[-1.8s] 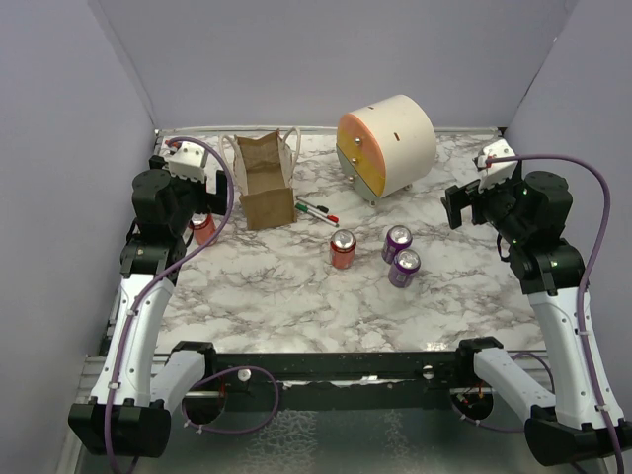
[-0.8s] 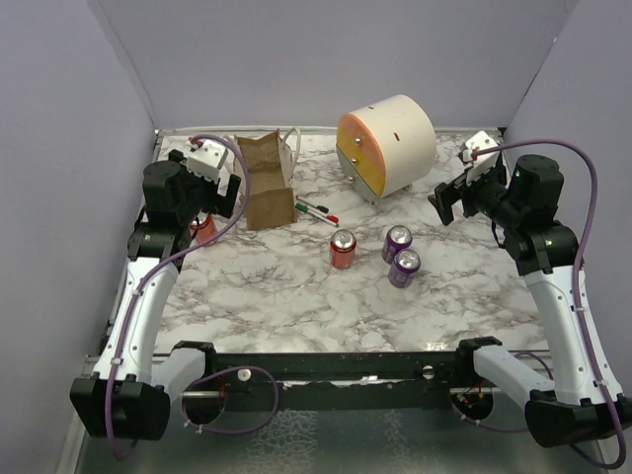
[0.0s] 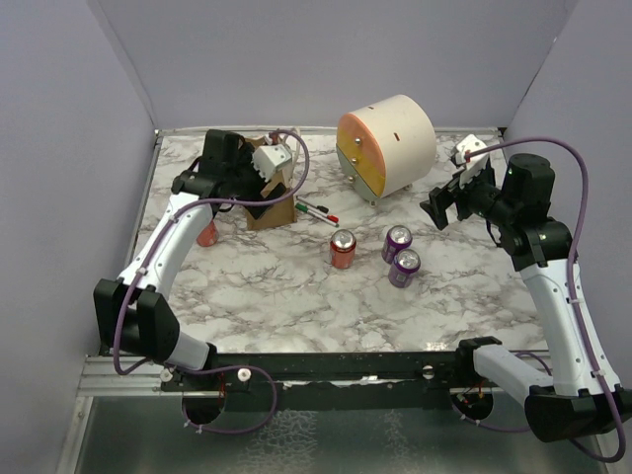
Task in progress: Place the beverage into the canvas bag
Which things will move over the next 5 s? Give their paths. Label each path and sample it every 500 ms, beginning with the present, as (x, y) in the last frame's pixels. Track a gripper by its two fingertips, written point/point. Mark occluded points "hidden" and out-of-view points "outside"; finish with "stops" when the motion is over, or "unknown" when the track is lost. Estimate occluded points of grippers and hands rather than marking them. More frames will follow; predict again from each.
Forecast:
brown canvas bag: (265, 181) (268, 188) (273, 210) (282, 244) (288, 253) stops
purple soda can: hidden hidden (194, 204) (194, 204) (194, 204) hidden (194, 204) (194, 204) (194, 204) (194, 204) (190, 192)
robot's left gripper: (252, 178)/(273, 205) (269, 183)/(278, 199) (282, 221)/(282, 222) (289, 279)/(289, 280) (300, 284)/(300, 285) (296, 247)/(301, 279) (219, 179)/(252, 200) (183, 180)/(218, 186) (178, 188)/(208, 190) (183, 198)/(208, 200) (184, 200)/(206, 201)
robot's right gripper: (421, 202)/(453, 175) (419, 208)/(450, 181) (420, 214)/(450, 187) (414, 219)/(441, 191) (404, 232)/(424, 202) (403, 240)/(422, 211) (404, 235)/(425, 207) (403, 225)/(426, 196) (402, 226)/(425, 197) (400, 229)/(420, 200) (399, 231)/(419, 201)

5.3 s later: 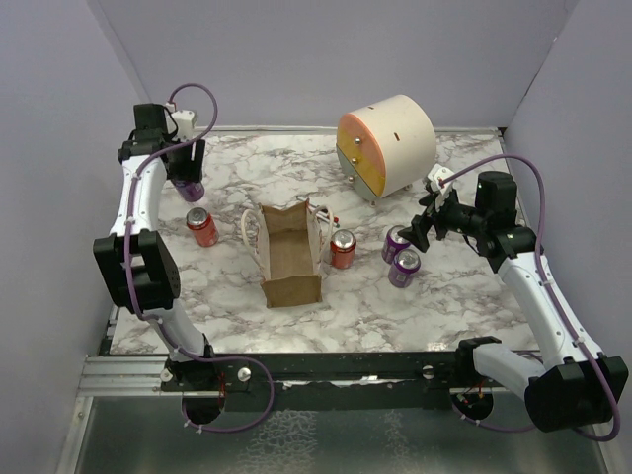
purple soda can: (188, 186) (233, 170) (281, 202) (294, 235) (286, 243) (282, 242) (281, 239) stops
robot's left gripper: (176, 172)/(200, 176) (237, 147)/(260, 162) (286, 190)/(301, 212) (288, 224)/(300, 246) (286, 222)/(298, 242) (283, 224)/(297, 244) (281, 223)/(295, 242) (280, 227)/(293, 246) (277, 226)/(291, 245) (274, 221)/(291, 244) (275, 211)/(294, 234)

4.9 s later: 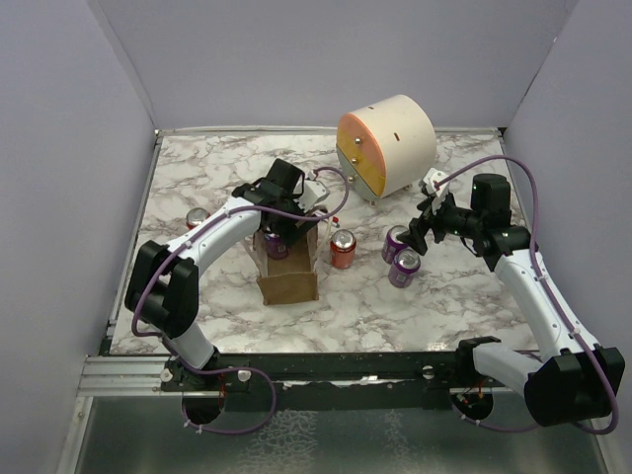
red soda can: (202, 227) hidden (202, 227) (202, 227) (202, 227) (202, 227) (203, 219) (224, 191) (283, 194) (305, 235) (305, 243)
robot's left gripper: (274, 216)/(293, 239) (273, 191)/(296, 216) (222, 166)/(253, 184) (179, 183)/(215, 191) (182, 211)/(214, 216) (191, 220)/(214, 224) (191, 220)/(213, 224) (196, 174)/(219, 183) (262, 171)/(279, 191) (298, 219)/(306, 242) (298, 226)/(307, 247)

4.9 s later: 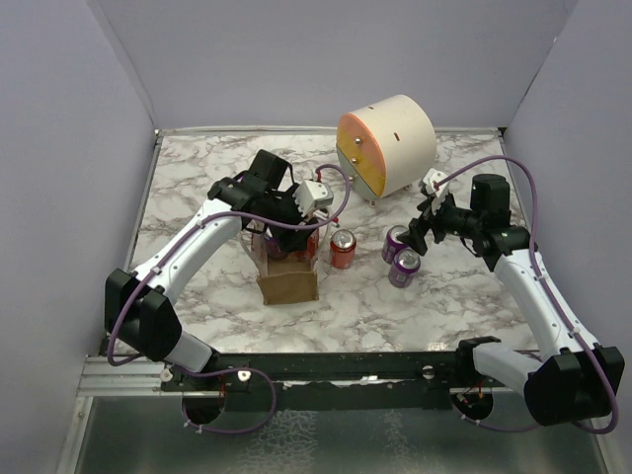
red soda can: (305, 243) (305, 240) (304, 240) (295, 247) (282, 253) (277, 254) (275, 255) stops
robot's left gripper: (298, 226)/(307, 248) (296, 224)/(307, 244) (296, 222)/(308, 241) (290, 233)/(298, 256) (280, 240)/(289, 262) (274, 242)/(284, 263) (272, 242)/(283, 264) (271, 243)/(283, 264) (269, 242)/(282, 263) (268, 236)/(284, 261) (266, 220)/(285, 250)
robot's right gripper: (398, 236)/(418, 207) (398, 236)/(418, 207) (397, 237)/(415, 208) (370, 247)/(373, 215) (334, 256)/(330, 232) (324, 252)/(317, 235) (324, 252)/(317, 234) (324, 255)/(317, 237) (325, 256)/(318, 238) (327, 259)/(321, 239) (333, 261)/(329, 234)

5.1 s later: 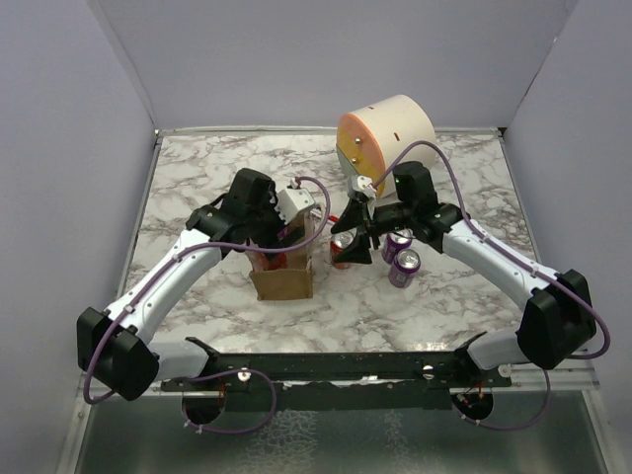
red soda can: (342, 249) (342, 249) (342, 249) (342, 249) (345, 246) (346, 189) (311, 178) (298, 208) (290, 223) (292, 229) (293, 234)
robot's left gripper: (266, 215)/(285, 245) (248, 185)/(275, 214) (223, 178)/(256, 199) (218, 185)/(250, 204) (226, 202)/(249, 215) (240, 211)/(247, 215) (245, 214)/(247, 216) (242, 217)/(244, 218) stops
robot's right gripper: (333, 259)/(330, 232) (334, 250)/(341, 219) (337, 256)/(346, 227) (337, 259)/(344, 237) (340, 255)/(346, 235) (341, 208)/(351, 183) (311, 189)/(318, 159) (292, 226)/(294, 198) (288, 237)/(287, 211) (290, 241)/(289, 215) (288, 245)/(289, 221)

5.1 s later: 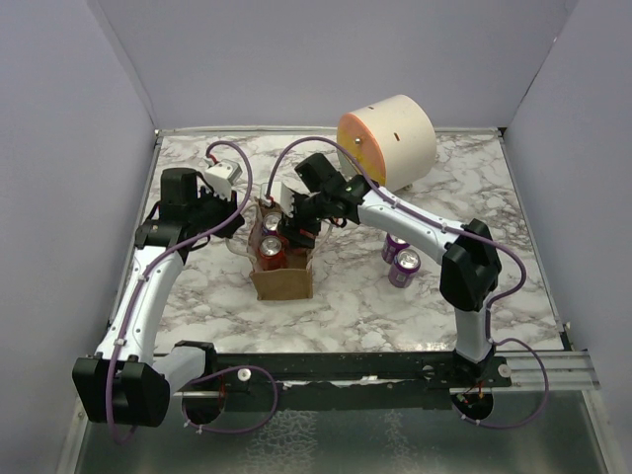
robot's right gripper: (289, 246)/(291, 222) (289, 244)/(292, 221) (289, 245)/(292, 222) (289, 249)/(292, 228) (289, 251)/(292, 229) (289, 250)/(292, 224) (285, 242)/(288, 214) (284, 230)/(288, 202) (307, 227)/(312, 196) (371, 210)/(387, 181) (394, 225)/(416, 201)

